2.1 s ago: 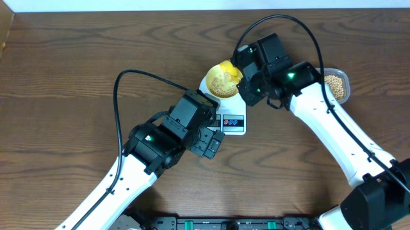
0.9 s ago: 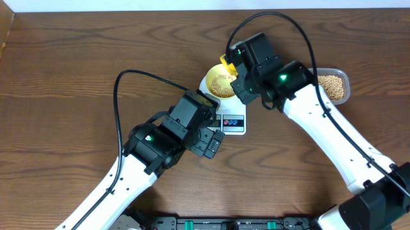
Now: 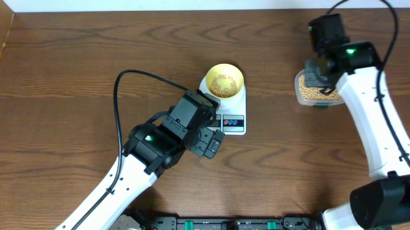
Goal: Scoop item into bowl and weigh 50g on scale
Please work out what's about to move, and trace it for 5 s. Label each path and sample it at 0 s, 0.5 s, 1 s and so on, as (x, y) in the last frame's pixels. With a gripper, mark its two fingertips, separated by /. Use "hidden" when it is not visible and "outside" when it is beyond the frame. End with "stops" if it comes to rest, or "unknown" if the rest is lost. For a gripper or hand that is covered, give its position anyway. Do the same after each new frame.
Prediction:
yellow measuring scoop: hidden hidden hidden hidden hidden hidden hidden hidden (314, 88) (321, 87) (326, 81)
right gripper: (315, 65)/(313, 68) (327, 70)/(324, 74) (324, 79)/(321, 83) (322, 80)/(319, 84) (317, 84)/(315, 88) (317, 88)/(314, 91) (317, 91)/(314, 95) (317, 95)/(314, 99) (319, 97)/(317, 101) (326, 97)/(324, 101) (333, 93)/(331, 97)

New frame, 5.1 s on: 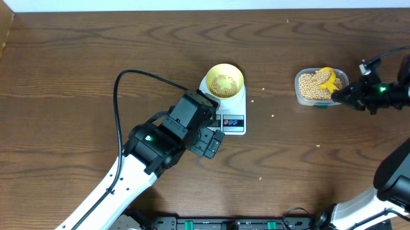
yellow measuring scoop: (327, 79) (328, 72) (323, 64) (295, 62) (261, 61) (245, 66) (234, 72) (229, 74) stops
right gripper: (334, 92)/(332, 96) (337, 88)/(335, 93) (334, 82)/(331, 86) (309, 79)/(306, 84) (279, 78)/(276, 83) (264, 81)/(261, 86) (252, 85)/(249, 90) (246, 87)/(244, 91) stops

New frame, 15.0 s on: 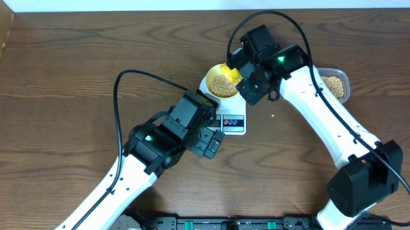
yellow measuring scoop: (232, 74) (235, 71) (238, 68) (251, 62) (286, 52) (307, 46) (299, 47) (298, 57) (313, 77) (324, 79) (326, 78)
right gripper: (241, 82)/(238, 86) (244, 80)/(242, 84) (247, 77)/(245, 82) (264, 74)/(262, 79) (296, 66)/(293, 70) (316, 60)/(313, 65) (309, 61)/(306, 66) (308, 70)/(305, 74) (320, 86)/(317, 91) (329, 88)/(326, 92) (330, 86)/(327, 91)

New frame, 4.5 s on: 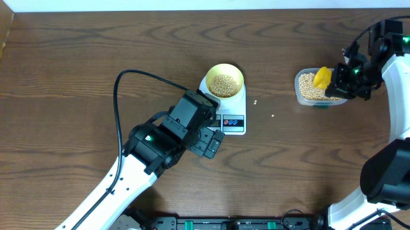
yellow measuring scoop: (324, 79) (326, 78) (328, 77) (328, 80) (326, 84) (323, 83) (321, 84) (320, 86) (324, 84) (322, 79) (316, 72)
right gripper: (329, 88)/(326, 92) (330, 86)/(327, 91) (331, 85)/(328, 89) (330, 86)/(327, 90) (327, 88)/(324, 93) (324, 88)/(321, 93) (321, 90)/(318, 94) (318, 92)/(315, 96) (324, 92)/(322, 96) (326, 88)/(323, 93) (323, 83)/(321, 88)

